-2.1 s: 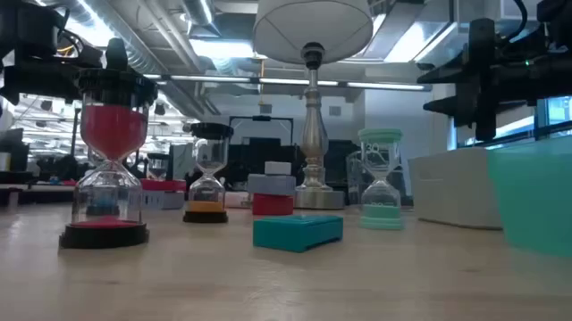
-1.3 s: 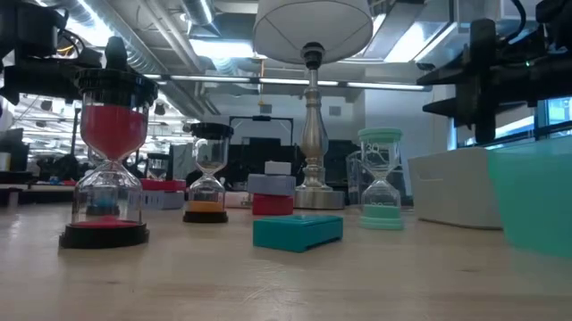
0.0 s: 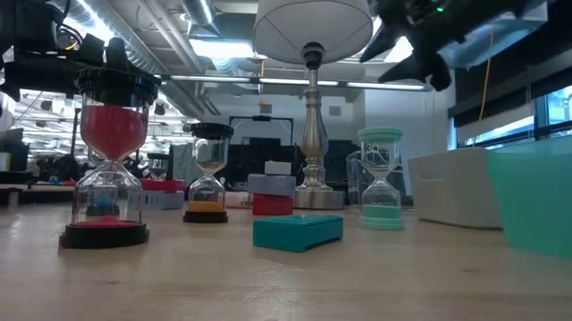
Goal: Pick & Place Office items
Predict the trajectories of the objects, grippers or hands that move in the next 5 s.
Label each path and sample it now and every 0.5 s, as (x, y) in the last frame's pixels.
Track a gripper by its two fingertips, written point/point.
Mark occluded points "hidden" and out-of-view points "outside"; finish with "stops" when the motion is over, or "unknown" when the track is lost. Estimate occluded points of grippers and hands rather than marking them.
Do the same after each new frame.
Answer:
robot's right gripper: (358, 62)/(375, 81) (324, 69)/(344, 92) (316, 81)/(338, 106) (285, 76)/(305, 107) (284, 78)/(304, 109) (276, 106)/(305, 128) (266, 123)/(296, 144) (262, 138)/(306, 164) (259, 151)/(305, 178) (250, 144)/(295, 173) (251, 150)/(296, 176)

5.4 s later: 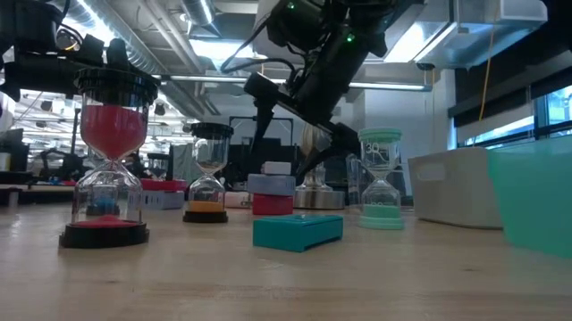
robot's right gripper: (253, 152)/(297, 175) (248, 147)/(292, 171) (254, 150)/(292, 170) (257, 159)/(294, 177) (259, 159)/(296, 175) (257, 158)/(294, 174) (256, 163)/(293, 178) (255, 164)/(292, 180) (261, 166)/(288, 177) (260, 171)/(282, 180) (260, 170)/(278, 178)

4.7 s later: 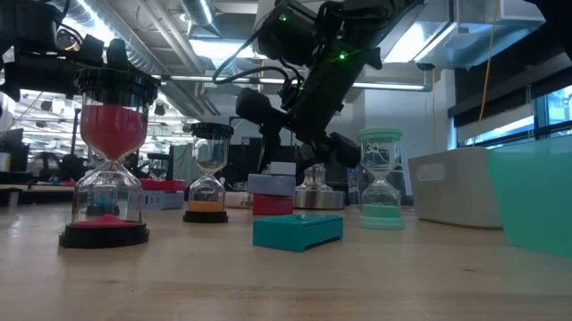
small white box: (280, 169) (279, 169) (310, 151) (341, 133) (371, 119) (398, 132) (412, 159) (397, 190) (392, 204) stops
robot's right gripper: (260, 171)/(282, 180) (260, 170)/(279, 178) (268, 149)/(286, 155) (313, 130)/(331, 134) (364, 126)/(382, 126) (395, 135)/(412, 134) (398, 161)/(415, 163) (391, 176)/(409, 178) (373, 146)/(391, 149) (354, 141)/(393, 153) (315, 98)/(349, 122)

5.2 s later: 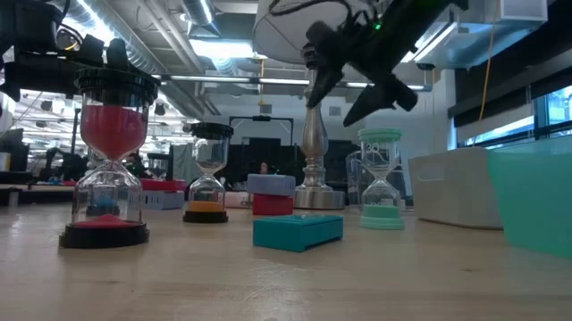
lavender-gray box: (272, 185) (272, 185) (272, 185) (272, 185) (272, 185) (272, 185) (272, 185) (270, 185) (271, 180) (273, 167) (275, 155)
robot's right gripper: (309, 110)/(341, 126) (279, 114)/(307, 138) (269, 132)/(295, 144) (245, 122)/(276, 140) (242, 119)/(271, 139) (248, 156)/(279, 169) (251, 168)/(282, 179) (253, 186)/(284, 193) (253, 185)/(284, 192) (257, 185)/(281, 192) (258, 163)/(282, 170)

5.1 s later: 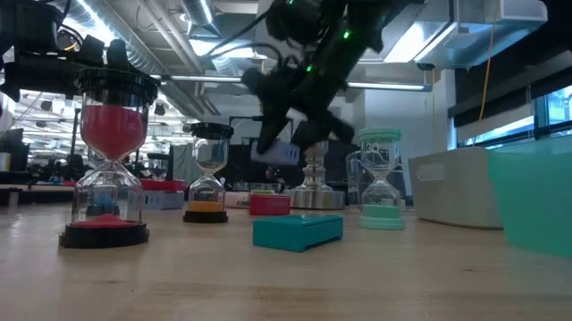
lavender-gray box: (275, 152) (336, 122) (401, 104) (473, 124) hidden hidden hidden hidden hidden hidden hidden
robot's right gripper: (261, 150)/(285, 159) (321, 123)/(344, 131) (388, 110)/(413, 113) (451, 131)/(485, 136) (480, 160)/(520, 164) (477, 186)/(524, 194) (457, 142)/(517, 149) (410, 95)/(466, 110) (352, 97)/(409, 110) (339, 126)/(406, 138) (341, 156)/(407, 162)

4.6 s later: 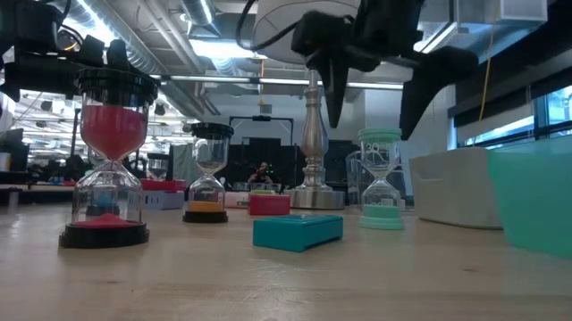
mint green hourglass: (381, 179) (381, 179) (381, 174) (405, 141) (454, 95) hidden hidden hidden hidden hidden hidden
robot's right gripper: (335, 130)/(401, 142) (341, 156)/(404, 161) (357, 157)/(389, 159) (370, 118)/(407, 123) (462, 61)/(505, 63) outside outside outside outside outside (567, 53)/outside

